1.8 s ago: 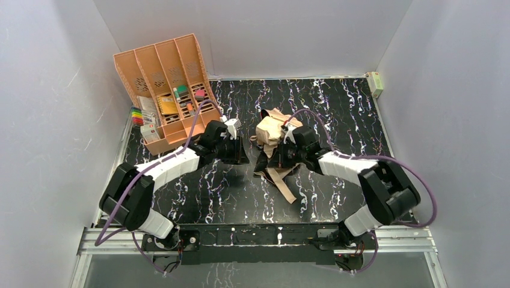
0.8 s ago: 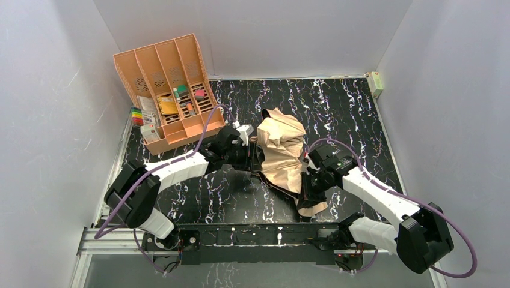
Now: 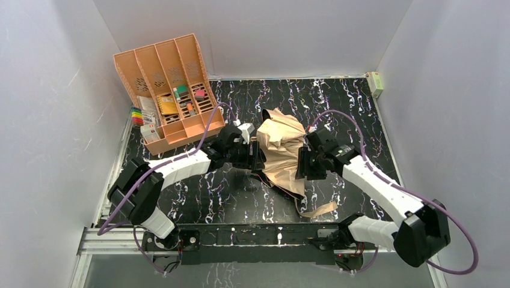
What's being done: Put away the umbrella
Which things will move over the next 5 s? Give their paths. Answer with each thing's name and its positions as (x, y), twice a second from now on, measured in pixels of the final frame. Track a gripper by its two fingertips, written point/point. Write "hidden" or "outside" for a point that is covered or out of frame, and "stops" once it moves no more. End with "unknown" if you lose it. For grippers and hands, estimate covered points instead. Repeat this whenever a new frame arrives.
beige folding umbrella: (281, 152) (281, 150) (281, 148) (279, 144) (277, 141) (275, 139) (274, 139) (274, 141) (274, 143) (273, 145) (270, 146)
robot's left gripper: (253, 165)/(264, 167) (259, 168)/(269, 169) (270, 163)/(270, 163) (269, 154)/(269, 154) (267, 154)/(267, 154) (262, 152)/(262, 152) (259, 150)/(259, 150) (255, 148)/(255, 148) (255, 148)/(255, 148) (256, 151)/(256, 151) (247, 156)/(255, 157)
robot's right gripper: (296, 176)/(308, 177) (291, 182)/(302, 184) (288, 183)/(303, 185) (291, 186)/(307, 188) (298, 169)/(317, 170) (297, 176)/(314, 175) (311, 176)/(311, 176) (320, 174)/(320, 174) (318, 179)/(318, 179) (318, 182)/(318, 182) (314, 183)/(323, 187)

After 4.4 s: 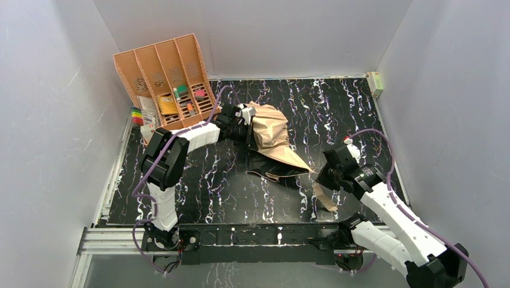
beige folding umbrella: (273, 144) (271, 146) (270, 146) (269, 146) (269, 146) (269, 146) (269, 146) (268, 146) (264, 141) (257, 141) (255, 141)
robot's left gripper: (256, 149)/(256, 149) (252, 156)/(254, 156) (245, 149)/(254, 151) (246, 174)/(257, 178) (254, 174)/(264, 179) (254, 168)/(259, 170) (246, 159)/(257, 164) (245, 169)/(257, 173) (244, 178)/(255, 182) (236, 176)/(248, 179) (230, 171)/(244, 174)
robot's right gripper: (319, 180)/(319, 180) (316, 189)/(318, 190) (309, 172)/(321, 176) (290, 153)/(303, 154) (287, 159)/(299, 160) (291, 160)/(304, 161) (291, 184)/(307, 186) (293, 196)/(301, 198) (275, 192)/(275, 192) (249, 156)/(249, 156) (270, 121)/(270, 121)

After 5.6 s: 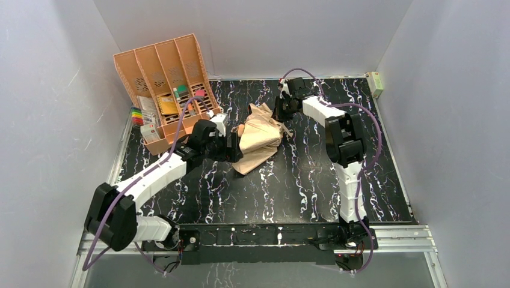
beige folding umbrella: (258, 138) (258, 138) (262, 143) (269, 151) (273, 156) (273, 155) (275, 154) (276, 152) (278, 151) (277, 157) (277, 158)
robot's left gripper: (226, 152)/(242, 155) (229, 127)/(242, 127) (242, 128)/(254, 129) (250, 144)/(262, 146) (239, 142)/(256, 147) (248, 179)/(266, 187) (254, 178)/(260, 181) (271, 170)/(271, 170) (287, 185)/(287, 185) (270, 205)/(279, 217) (258, 198)/(271, 212)
robot's right gripper: (270, 121)/(270, 121) (269, 122)/(269, 122) (268, 122)/(268, 122) (274, 134)/(274, 134) (281, 137)/(281, 137) (282, 137)/(282, 137) (282, 137)/(282, 137) (282, 137)/(282, 137) (282, 138)/(282, 138) (282, 137)/(282, 137) (285, 130)/(285, 130)

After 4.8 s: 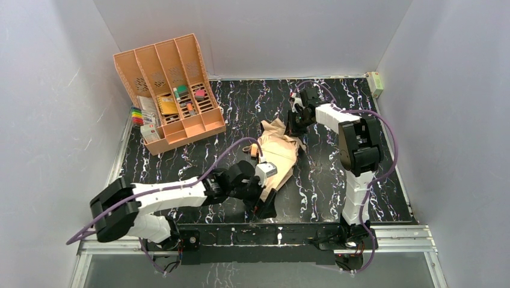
robot's left gripper: (264, 201)/(276, 216) (253, 197)/(268, 210) (238, 184)/(255, 190) (238, 186)/(248, 188) (256, 186)/(260, 187) (276, 176)/(278, 176) (256, 182)/(261, 183) (242, 177)/(251, 180) (246, 148)/(259, 150) (251, 126)/(270, 126) (261, 133)/(274, 131)
robot's right gripper: (284, 137)/(284, 137) (285, 128)/(285, 128) (277, 161)/(277, 161) (266, 220)/(266, 220) (275, 218)/(276, 218) (287, 201)/(290, 201) (289, 213)/(292, 213) (286, 199)/(295, 199) (290, 179)/(291, 180) (288, 193)/(288, 193) (281, 191)/(281, 191)

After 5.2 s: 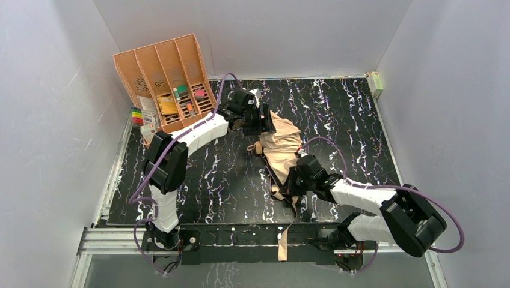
robot's left gripper: (262, 133)/(275, 131) (260, 133)/(273, 131) (271, 132)/(274, 132) (274, 127)/(274, 127) (258, 139)/(269, 139) (250, 128)/(265, 127) (262, 127)/(271, 125) (270, 117)/(270, 117) (270, 122)/(270, 122) (277, 154)/(277, 154) (283, 160)/(283, 160)
robot's right gripper: (280, 191)/(280, 191) (276, 188)/(276, 188) (275, 188)/(275, 188) (275, 188)/(275, 188) (275, 188)/(275, 188) (275, 188)/(275, 188) (275, 188)/(275, 188) (275, 188)/(275, 188) (275, 188)/(275, 188) (272, 181)/(275, 181) (299, 173)/(301, 173)

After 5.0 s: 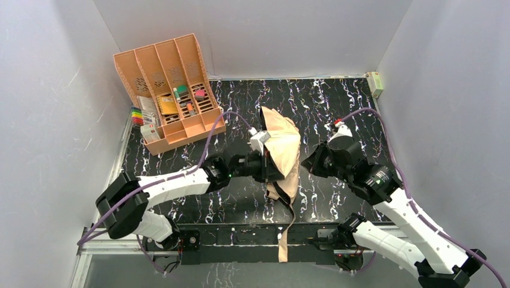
robot's left gripper: (284, 177)/(284, 177) (282, 203)/(282, 203) (278, 203)/(279, 204) (263, 152)/(270, 154) (280, 164)/(283, 165) (281, 194)/(284, 194) (278, 196)/(280, 196) (256, 118)/(273, 117) (258, 122)/(275, 114) (272, 107)/(286, 97) (276, 112)/(286, 105)
robot's right gripper: (303, 162)/(304, 163) (285, 167)/(285, 167) (288, 191)/(288, 191) (289, 190)/(289, 190) (293, 169)/(293, 169) (282, 164)/(283, 164) (286, 184)/(286, 184) (283, 183)/(283, 183) stops

